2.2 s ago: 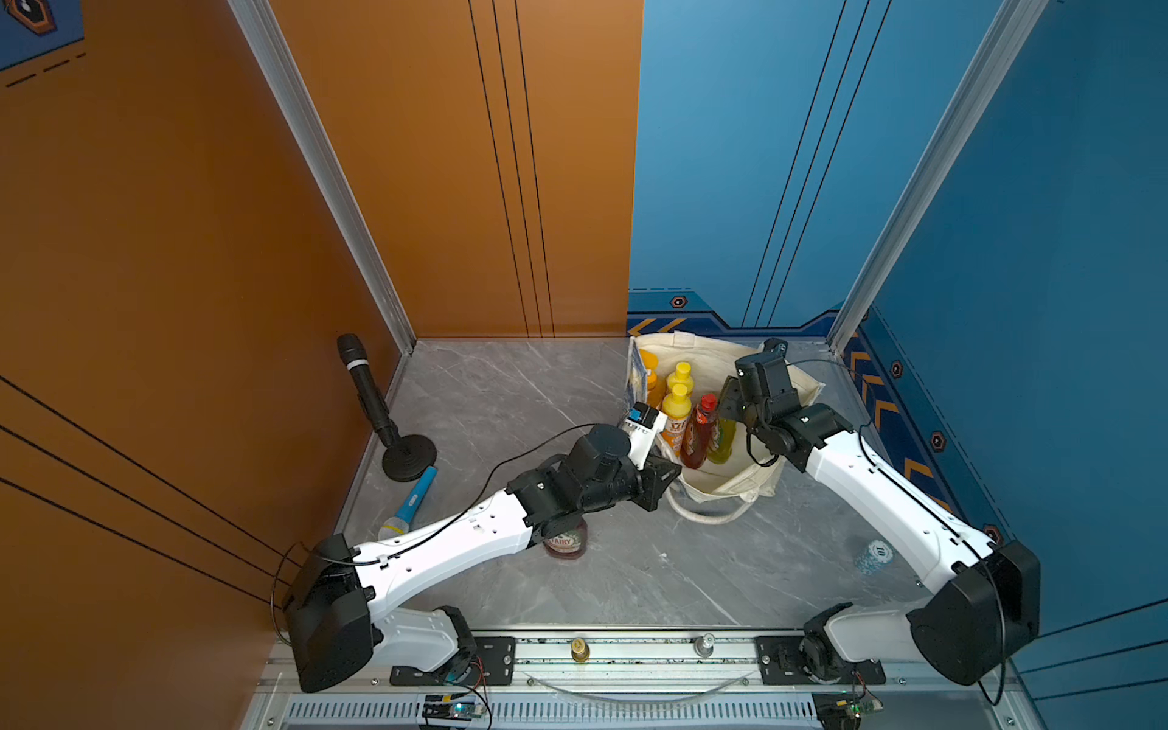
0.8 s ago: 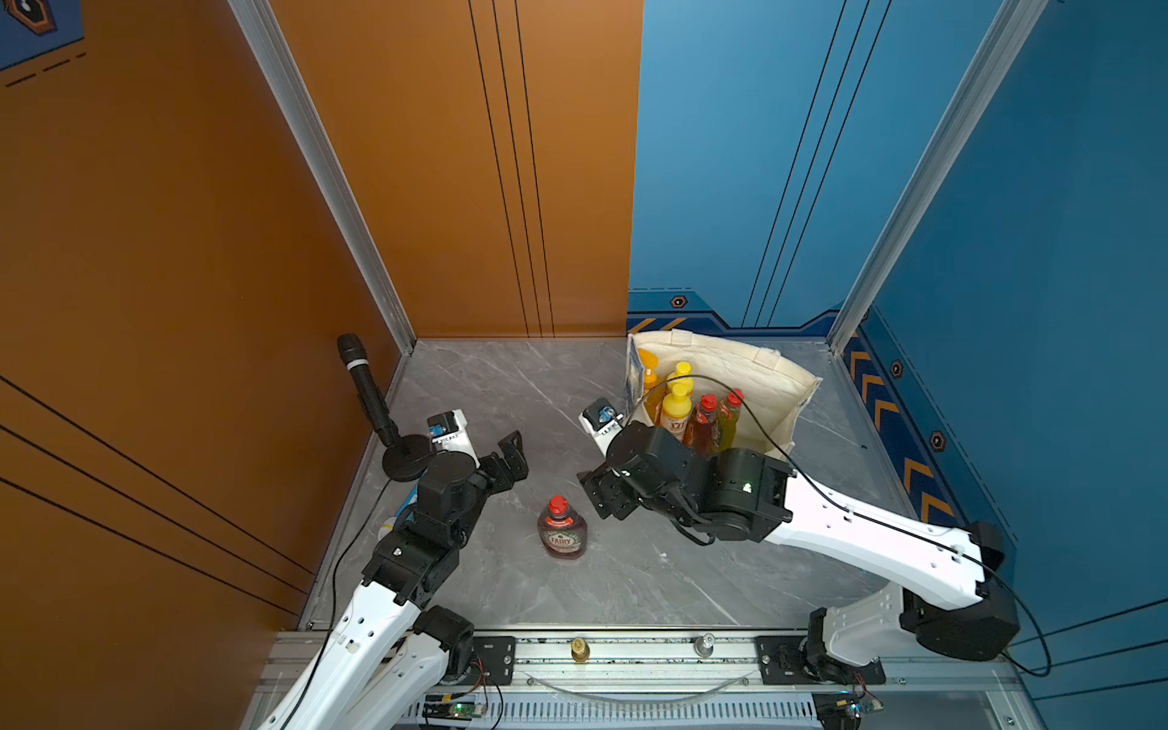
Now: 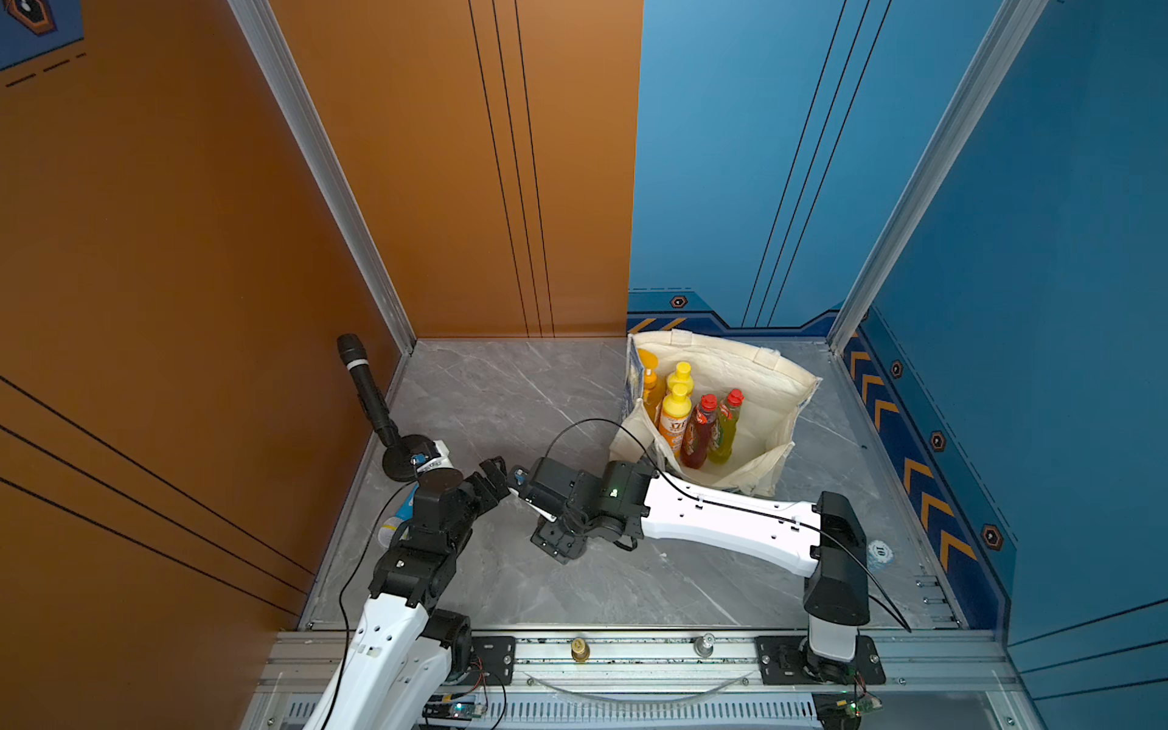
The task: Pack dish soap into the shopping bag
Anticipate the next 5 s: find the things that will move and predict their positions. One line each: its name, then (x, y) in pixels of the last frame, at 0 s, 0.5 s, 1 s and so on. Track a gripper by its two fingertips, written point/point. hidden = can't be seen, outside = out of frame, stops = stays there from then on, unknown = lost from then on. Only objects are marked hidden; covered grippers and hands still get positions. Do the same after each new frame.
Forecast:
dark red dish soap bottle: (562, 529) (562, 529) (562, 529) (562, 529) (562, 529) (562, 529) (562, 529) (591, 518) (649, 494) (693, 472) (715, 453)
robot's left gripper: (462, 484)/(501, 460) (462, 484)/(500, 460) (462, 482)/(500, 458) (461, 483)/(498, 457) (458, 482)/(493, 455) (459, 481)/(494, 454) (463, 474)/(496, 448) (490, 461)/(523, 440) (555, 424)/(588, 417) (610, 399)/(650, 405) (607, 397)/(652, 414)
robot's right gripper: (544, 540)/(568, 503) (550, 530)/(569, 501) (549, 533)/(565, 506) (547, 528)/(559, 509) (545, 529)/(560, 507) (544, 528)/(559, 507) (546, 527)/(558, 509) (572, 514)/(586, 498) (640, 470)/(658, 461) (694, 451)/(714, 445) (715, 431)/(735, 426)

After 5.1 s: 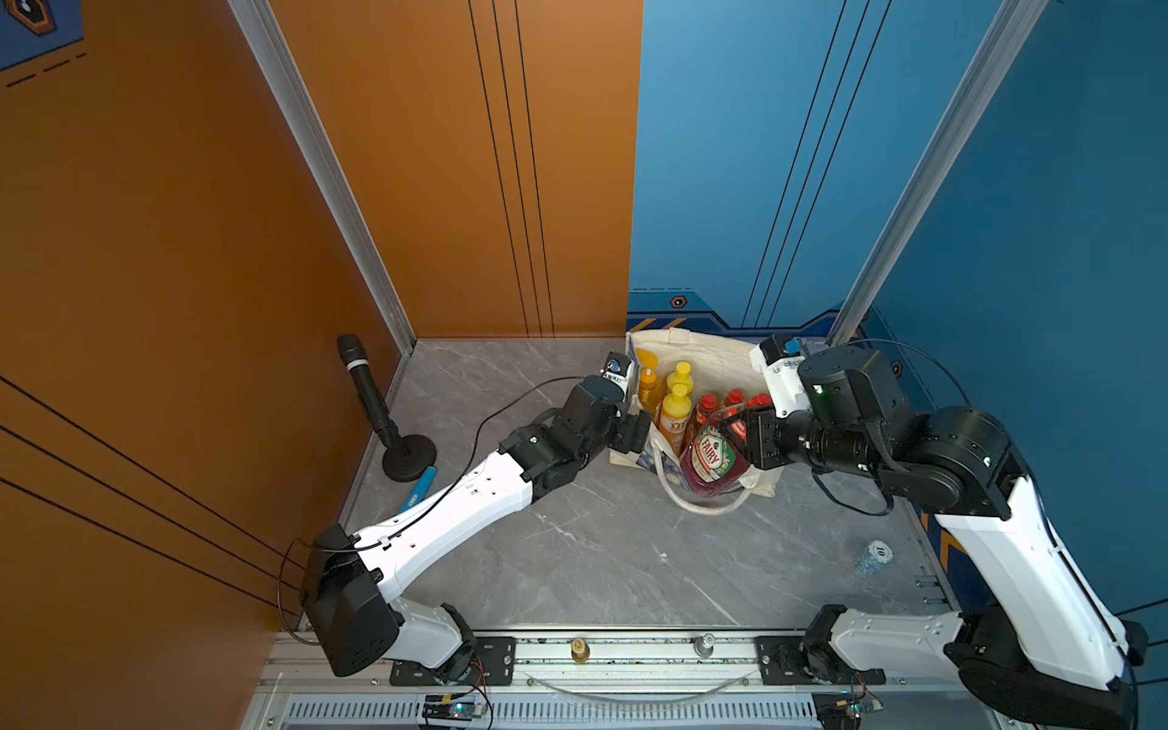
dark red dish soap bottle: (719, 449) (738, 441) (754, 435) (761, 429) (759, 426) (753, 427) (754, 432) stops
robot's left gripper: (604, 398)/(649, 414) (609, 403)/(644, 416) (623, 414)/(643, 421) (633, 422)/(646, 426) (632, 424)/(646, 428) (615, 406)/(655, 416) (629, 422)/(646, 427) (642, 432)/(643, 432) stops
robot's right gripper: (721, 427)/(741, 422) (746, 402)/(767, 401) (751, 392)/(773, 391) (751, 394)/(773, 393) (753, 393)/(774, 393) (747, 394)/(767, 395) (749, 403)/(769, 404) (752, 410)/(772, 412) stops

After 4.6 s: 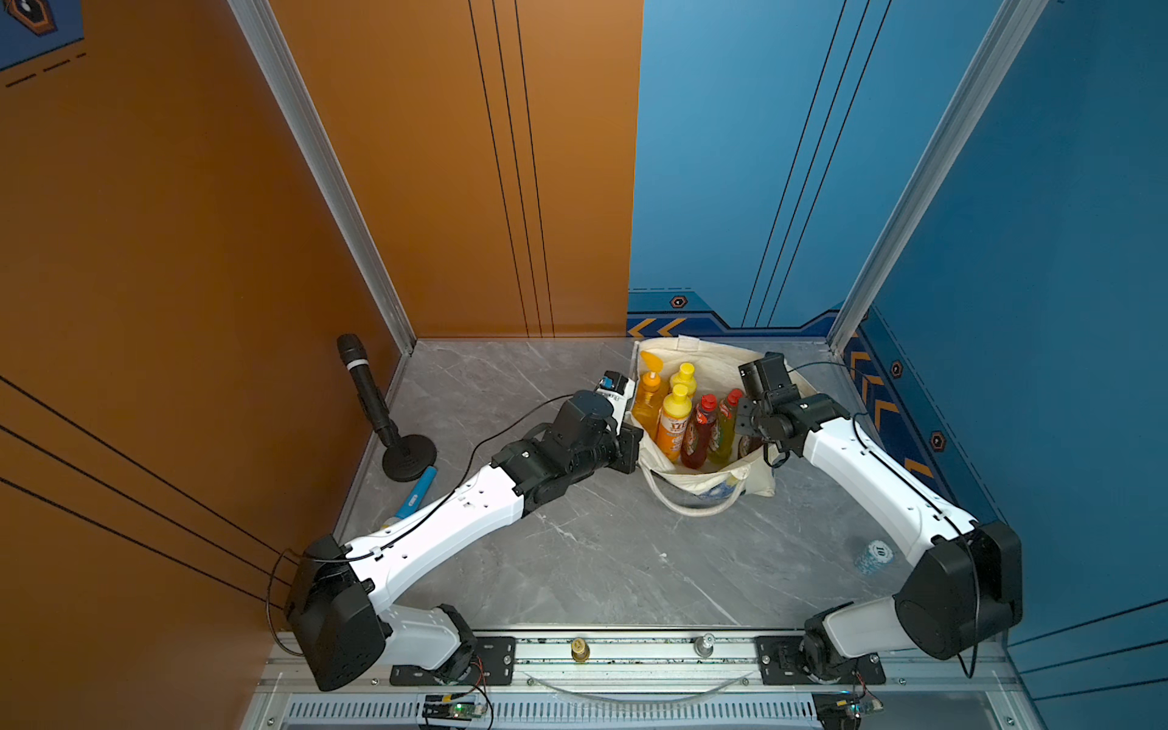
robot's left gripper: (641, 433)/(642, 433) (641, 434)/(642, 435) (633, 426)/(651, 434) (693, 443)/(713, 476) (734, 476)/(746, 507) (745, 485)/(745, 487) (747, 486)/(748, 488) (748, 491)/(749, 493) stops

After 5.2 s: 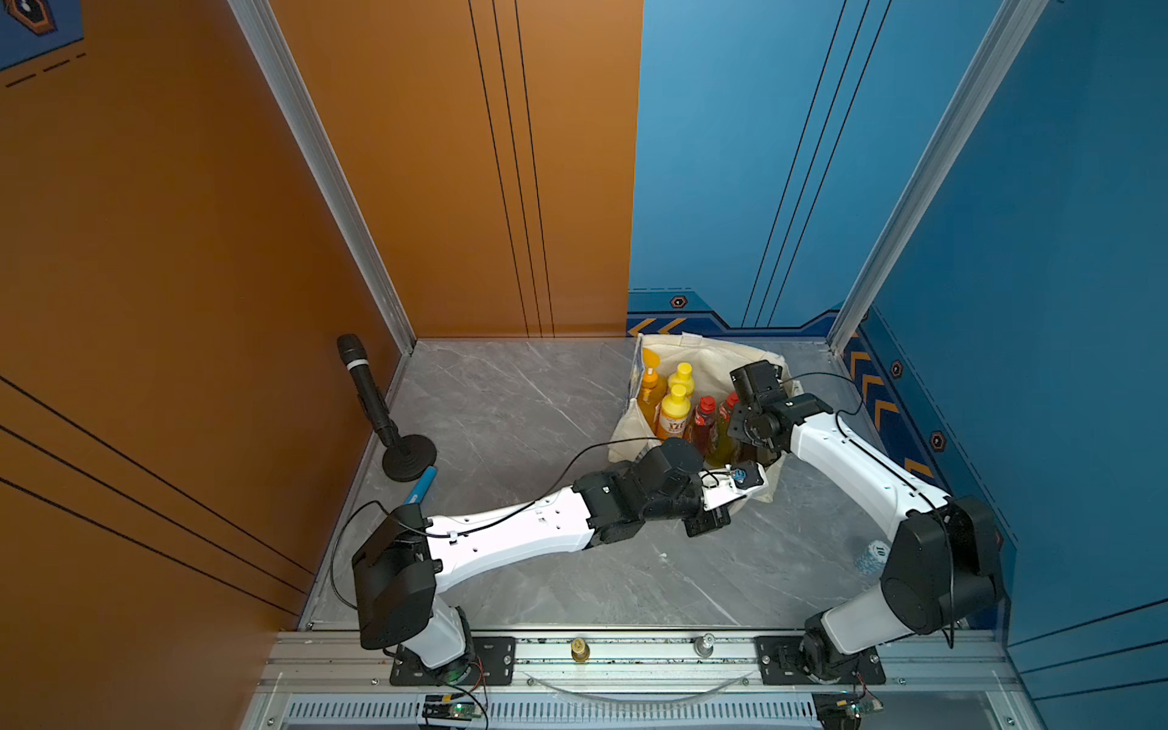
robot's left gripper: (743, 495)/(744, 497) (740, 489)/(740, 492) (739, 491)/(740, 493) (738, 491)/(740, 494) (740, 472)/(751, 498) (666, 408)/(709, 466) (528, 430)/(583, 454) (452, 465)/(505, 460) (448, 468)/(497, 456) (441, 462)/(489, 451) (453, 449)/(500, 447)
robot's right gripper: (743, 425)/(760, 430) (742, 424)/(760, 429) (736, 407)/(765, 413) (735, 392)/(770, 399) (750, 383)/(792, 393) (838, 405)/(902, 430) (867, 463)/(934, 496) (860, 490)/(922, 525) (844, 486)/(895, 522) (832, 463)/(879, 494) (802, 452)/(853, 470)

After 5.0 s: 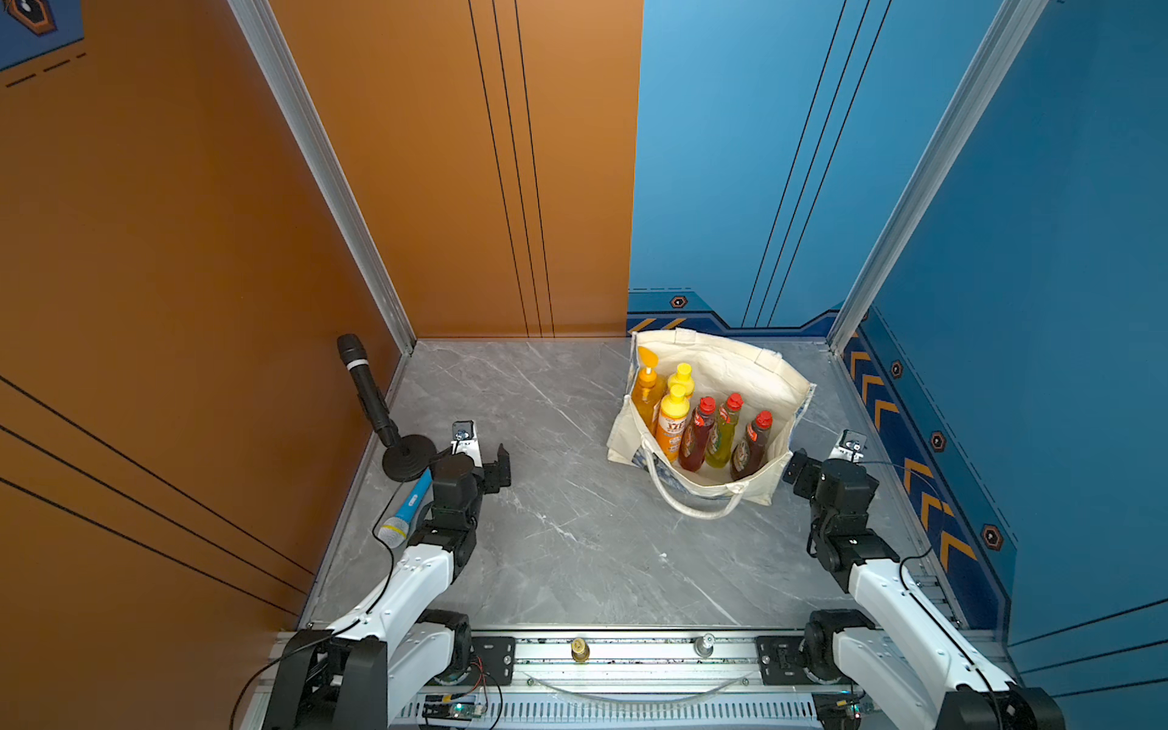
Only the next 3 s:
robot's right gripper: (802, 452)/(853, 470) (794, 446)/(844, 461) (785, 441)/(833, 454) (779, 440)/(826, 453) stops

